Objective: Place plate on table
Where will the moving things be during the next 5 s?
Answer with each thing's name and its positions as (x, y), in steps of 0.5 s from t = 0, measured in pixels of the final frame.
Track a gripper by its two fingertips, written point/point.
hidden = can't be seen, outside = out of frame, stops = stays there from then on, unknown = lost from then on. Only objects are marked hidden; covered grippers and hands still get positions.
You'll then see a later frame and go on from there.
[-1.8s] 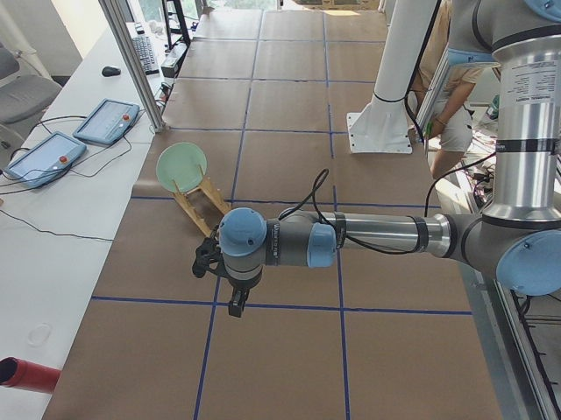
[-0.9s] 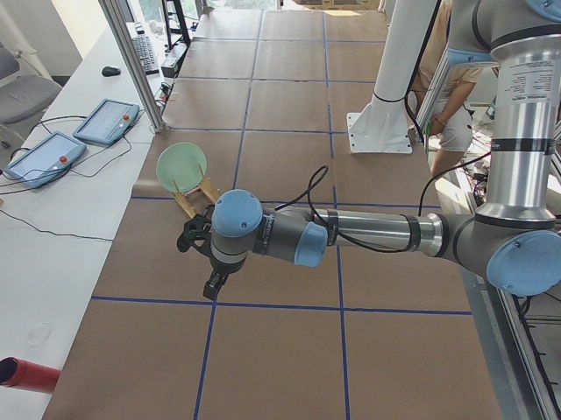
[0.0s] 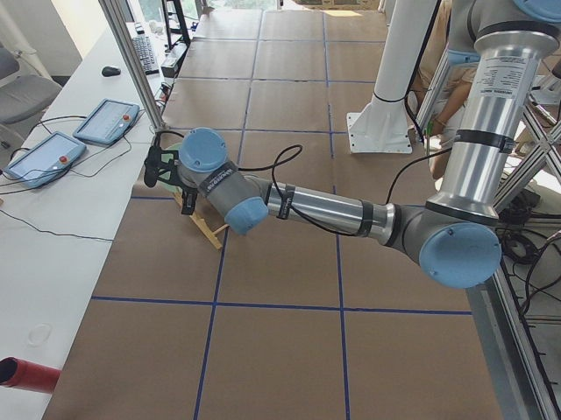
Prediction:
light green plate: (181, 167) (181, 167) (181, 167) (181, 167) (181, 167) (181, 167) (180, 164) (174, 152) (178, 136) (201, 125) (234, 139)
black robot gripper: (186, 214)/(188, 208) (179, 188)/(183, 182) (174, 164)/(178, 160) (179, 169)/(183, 165) (175, 168)/(178, 164) (170, 166)/(173, 164) (166, 162)/(169, 160) (161, 149)/(163, 147) (163, 129)/(165, 128) (182, 113)/(185, 112) (219, 126)/(221, 124)

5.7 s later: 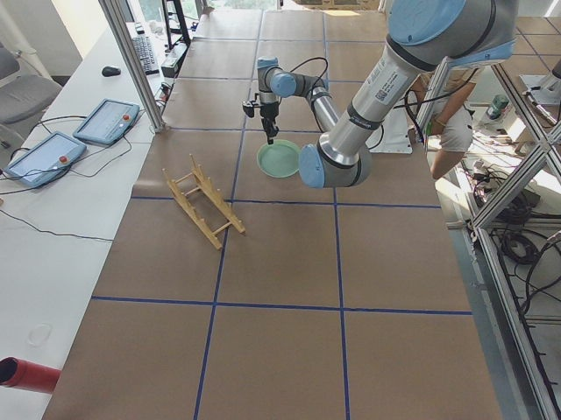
black robot gripper: (270, 144)/(272, 143) (273, 145)/(276, 141) (252, 145)/(255, 140) (221, 165)/(223, 162) (191, 240)/(199, 243) (215, 291)/(222, 290) (244, 320)/(248, 315) (238, 320)/(241, 314) stops

